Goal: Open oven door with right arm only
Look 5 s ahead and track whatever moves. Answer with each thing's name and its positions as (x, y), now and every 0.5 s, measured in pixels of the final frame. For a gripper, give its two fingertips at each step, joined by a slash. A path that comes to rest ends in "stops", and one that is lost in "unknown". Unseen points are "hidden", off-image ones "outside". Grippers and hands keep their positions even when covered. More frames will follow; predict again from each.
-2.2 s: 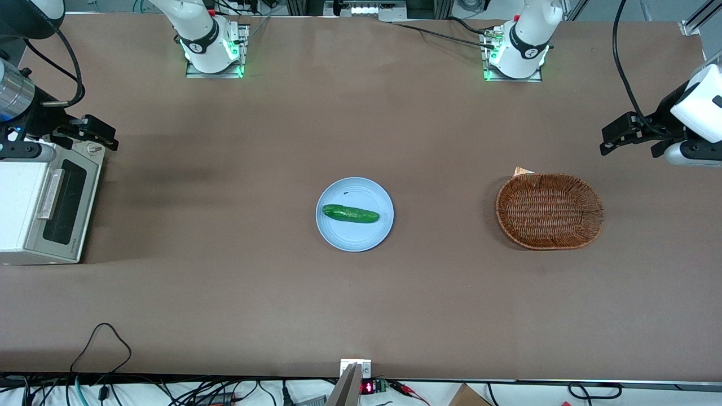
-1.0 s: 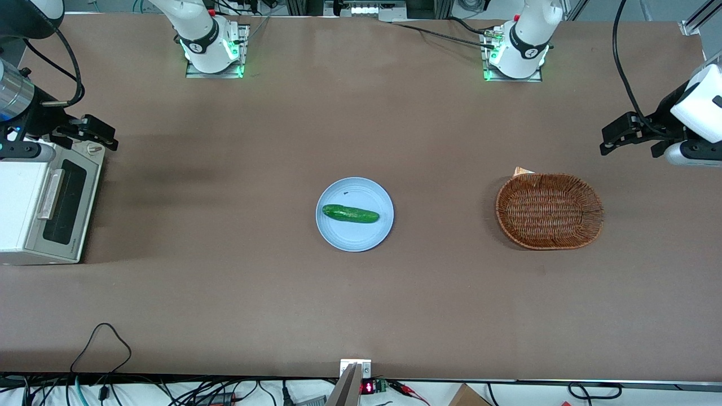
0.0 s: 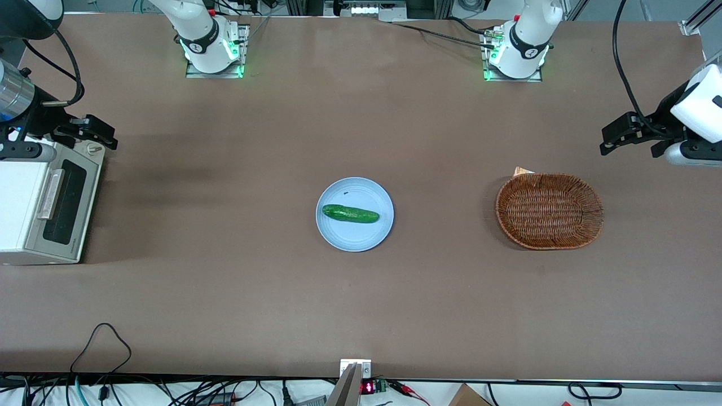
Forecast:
toaster oven door: (64, 203) (64, 203) (64, 203) (64, 203) (64, 203) (64, 203) (64, 203) (65, 203) (67, 203) (76, 203) (91, 205)
gripper: (75, 145)/(114, 145) (96, 149)/(104, 149) (97, 143)/(98, 143) (71, 140)/(72, 140) (42, 162)/(43, 162) (49, 192)/(49, 192) (46, 193)/(47, 193) (48, 194)/(48, 194) (50, 195)/(51, 195) (71, 198)/(72, 198) (100, 203)/(101, 203)

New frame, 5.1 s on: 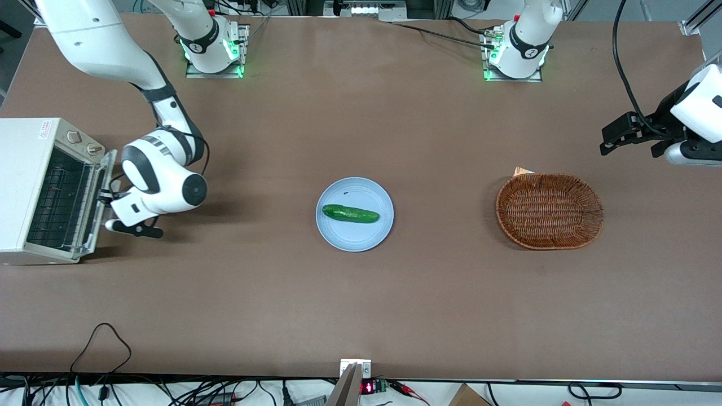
toaster oven door: (94, 205) (100, 207) (106, 209) (111, 211) stops
gripper: (107, 205)/(107, 205) (125, 209)/(125, 210) (135, 213)/(136, 213) (142, 216)/(142, 216) (146, 216)/(147, 216) (157, 212)/(160, 213) (150, 203)/(178, 209) (121, 193)/(156, 202) (96, 178)/(134, 187) (89, 171)/(128, 175) (93, 165)/(132, 167)

